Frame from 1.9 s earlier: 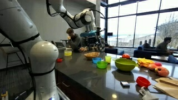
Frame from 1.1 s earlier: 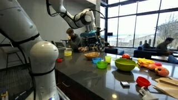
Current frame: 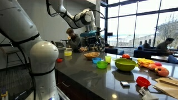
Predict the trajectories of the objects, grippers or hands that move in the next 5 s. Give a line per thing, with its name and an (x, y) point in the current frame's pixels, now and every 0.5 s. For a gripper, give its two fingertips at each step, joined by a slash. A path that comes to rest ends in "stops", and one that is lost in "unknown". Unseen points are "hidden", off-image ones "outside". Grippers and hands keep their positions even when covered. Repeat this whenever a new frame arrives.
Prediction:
gripper: (99, 50)/(90, 51) (99, 50)/(90, 51) (101, 49)/(92, 49) (105, 42)/(97, 44) (105, 44)/(97, 45) (104, 43)/(96, 44) (105, 45)/(97, 45) (106, 47)/(99, 47) (105, 49)/(98, 48) (105, 51)/(97, 50) (105, 53)/(98, 52)

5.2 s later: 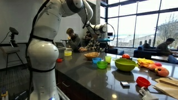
gripper: (106, 53)/(99, 53) (106, 53)/(99, 53) (107, 55)/(100, 54) (107, 55)/(100, 55) (106, 57)/(99, 56) (106, 57)/(99, 56) (106, 58)/(99, 57) (104, 59)/(100, 58) (103, 58)/(102, 58) (104, 58)/(103, 58) (106, 56)/(106, 56)

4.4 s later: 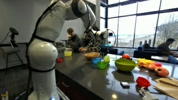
light green plastic cup: (107, 59) (108, 58) (109, 56) (110, 55) (112, 53) (115, 54) (118, 53) (120, 51) (123, 51) stops
gripper: (104, 58)/(103, 58) (106, 57)/(105, 57) (107, 54)/(106, 54) (107, 52)/(107, 52) (109, 51)/(109, 51) (112, 51)/(112, 51) (115, 50)/(114, 50) (117, 49)/(117, 49) (119, 49)/(119, 49) (121, 50)/(120, 50) (120, 48)/(119, 48)

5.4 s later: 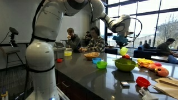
light green plastic cup: (124, 51) (124, 52) (124, 53) (124, 53) (123, 52) (121, 51) (121, 50) (121, 50) (121, 50) stops
gripper: (121, 48)/(120, 48) (121, 50)/(121, 50) (121, 52)/(121, 52) (121, 50)/(120, 50) (119, 48)/(118, 48) (118, 48)/(118, 48) (118, 47)/(118, 47) (118, 48)/(118, 48) (118, 47)/(118, 47) stops

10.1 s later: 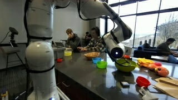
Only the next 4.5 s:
gripper: (120, 46)/(119, 46) (120, 45)/(119, 44) (120, 44)/(120, 44) (120, 47)/(120, 47) (122, 50)/(121, 49) (122, 49)/(122, 49) (122, 49)/(122, 49) stops

